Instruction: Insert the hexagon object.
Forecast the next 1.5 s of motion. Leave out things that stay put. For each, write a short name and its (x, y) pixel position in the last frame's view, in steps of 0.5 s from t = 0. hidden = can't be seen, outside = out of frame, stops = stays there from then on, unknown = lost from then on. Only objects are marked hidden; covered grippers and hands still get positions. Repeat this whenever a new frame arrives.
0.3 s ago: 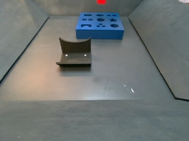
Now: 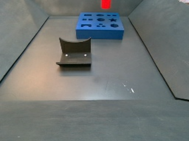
red hexagonal peg: (106, 4) (117, 9) (120, 13) (116, 13)

